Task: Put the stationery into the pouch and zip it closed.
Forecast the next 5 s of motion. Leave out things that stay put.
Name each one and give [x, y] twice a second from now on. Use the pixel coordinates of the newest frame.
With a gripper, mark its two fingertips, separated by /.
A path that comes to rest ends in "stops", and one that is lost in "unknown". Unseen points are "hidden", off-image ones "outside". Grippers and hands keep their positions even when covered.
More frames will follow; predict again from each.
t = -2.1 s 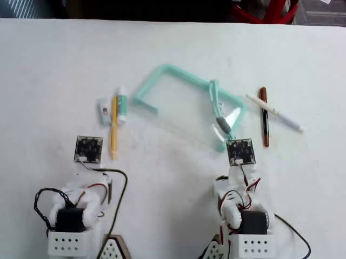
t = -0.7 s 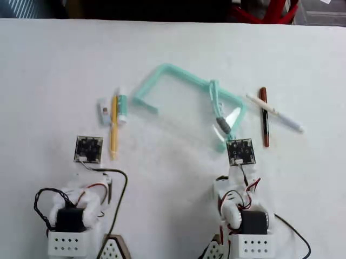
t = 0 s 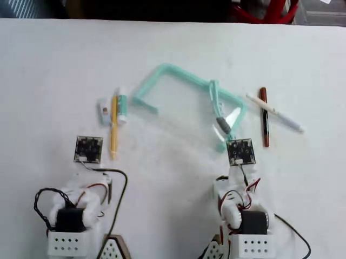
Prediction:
left gripper: [94, 172]/[98, 172] [94, 172]/[98, 172] [96, 137]/[101, 137] [130, 123]/[135, 126] [136, 128]/[143, 131] [138, 131]/[144, 134] [135, 128]/[137, 130] stops
right gripper: [232, 173]/[236, 172] [230, 159]/[235, 158] [234, 123]/[238, 122] [238, 133]/[242, 133] [232, 136]/[240, 135] [217, 122]/[227, 117] [208, 107]/[222, 102] [209, 110]/[223, 105] [210, 111]/[224, 105] [208, 109]/[223, 104] [215, 108]/[224, 104]

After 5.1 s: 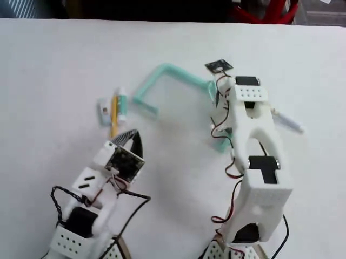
clear pouch with teal zipper: [189, 108] [189, 108] [189, 108] [189, 108] [191, 100] [201, 107] [200, 112] [198, 110] [198, 107] [197, 104] [195, 103]
left gripper: [137, 129]/[138, 131] [137, 129]/[138, 131] [137, 129]/[144, 133] [137, 129]/[148, 134] [136, 129]/[147, 135] [155, 134]/[167, 151] [182, 130]/[189, 148] [192, 117]/[198, 135] [196, 102]/[203, 123] [201, 92]/[208, 111] [207, 93]/[211, 103]
right gripper: [217, 107]/[225, 104] [217, 107]/[223, 104] [216, 107]/[221, 104] [216, 107]/[221, 105] [227, 94]/[231, 92] [239, 87]/[244, 85] [233, 85]/[238, 83] [229, 83]/[234, 81] [227, 81]/[232, 79] [225, 80]/[230, 78] [224, 79]/[229, 77]

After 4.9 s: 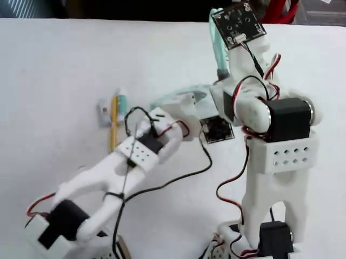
clear pouch with teal zipper: [195, 105] [196, 96] [199, 98] [202, 101] [202, 106] [193, 115] [175, 114] [166, 114] [167, 116] [168, 117] [166, 119]
white and lavender pen: hidden hidden hidden hidden hidden hidden [275, 113] [276, 112] [278, 111] [283, 109] [289, 105]
left gripper: [207, 94]/[211, 105] [208, 85]/[211, 92] [198, 96]/[204, 103] [189, 108]/[198, 115] [177, 119]/[190, 127] [164, 127]/[181, 136] [150, 126]/[170, 131] [142, 125]/[165, 129] [140, 127]/[168, 132] [139, 128]/[170, 133] [137, 131]/[169, 136]
right gripper: [222, 80]/[227, 78] [233, 74]/[238, 72] [239, 66]/[244, 65] [244, 58]/[250, 57] [247, 51]/[252, 51] [255, 53]/[279, 54] [270, 77]/[298, 81] [273, 96]/[294, 96] [271, 101]/[287, 95] [275, 95]/[288, 86] [287, 88]/[298, 80]

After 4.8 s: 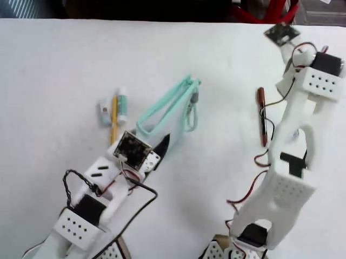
clear pouch with teal zipper: [167, 117] [164, 123] [163, 125] [163, 125] [163, 125] [163, 125] [163, 125] [163, 125] [162, 125] [162, 125] [159, 123]
white and lavender pen: [290, 107] [286, 103] [285, 99] [284, 97] [279, 109] [312, 84] [310, 73] [240, 77] [163, 68] [130, 86] [148, 116]
brown and black marker: [263, 117] [263, 117] [262, 117] [262, 117] [260, 121] [259, 123] [259, 124] hidden [259, 124] stops
left gripper: [138, 128]/[170, 134] [134, 135]/[167, 139] [132, 138]/[166, 141] [132, 138]/[166, 141] [132, 138]/[166, 141] [132, 138]/[166, 141] [132, 138]/[166, 141] [131, 138]/[168, 142] [131, 138]/[168, 142] [130, 138]/[168, 142] [126, 137]/[165, 139]
right gripper: [284, 82]/[296, 74] [290, 97]/[301, 88] [286, 102]/[297, 92] [280, 101]/[291, 91] [278, 110]/[284, 104] [313, 86]/[318, 82] [312, 77]/[317, 73] [240, 91]/[249, 87] [161, 82]/[173, 77] [130, 98]/[141, 93] [139, 121]/[155, 114]

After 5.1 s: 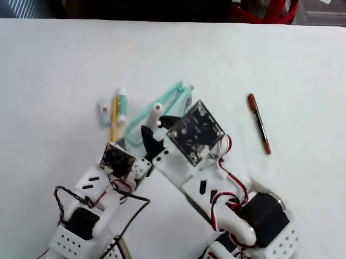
clear pouch with teal zipper: [158, 123] [156, 122] [154, 122] [152, 124] stops
brown and black marker: [259, 124] [259, 124] [259, 124] [259, 124] [262, 122] [268, 120] [251, 116] [220, 83] [169, 53] [132, 63] [138, 94]
right gripper: [143, 125]/[159, 119] [161, 108]/[192, 87] [200, 100]/[231, 82] [253, 98]/[275, 96] [254, 109]/[268, 107] [263, 109]/[271, 107] [243, 106]/[250, 103] [210, 78]/[223, 74] [159, 49]/[173, 46] [123, 59]/[134, 55] [129, 88]/[140, 85]

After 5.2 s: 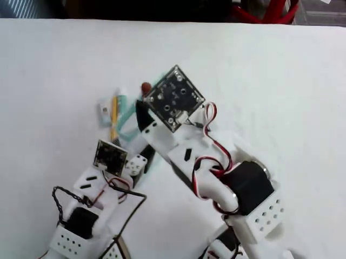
clear pouch with teal zipper: [150, 122] [150, 122] [150, 122] [151, 124] [152, 124] [167, 119] [178, 116] stops
left gripper: [119, 137]/[158, 134] [119, 137]/[158, 134] [119, 137]/[159, 134] [120, 136]/[160, 135] [124, 136]/[163, 139] [126, 132]/[154, 141] [94, 120]/[124, 123] [96, 106]/[125, 104] [108, 107]/[129, 105] [115, 106]/[129, 105] [115, 107]/[128, 106]
right gripper: [137, 100]/[149, 97] [152, 86]/[185, 63] [161, 83]/[188, 73] [163, 87]/[180, 82] [165, 82]/[172, 79] [186, 72]/[191, 71] [195, 69]/[200, 67] stops

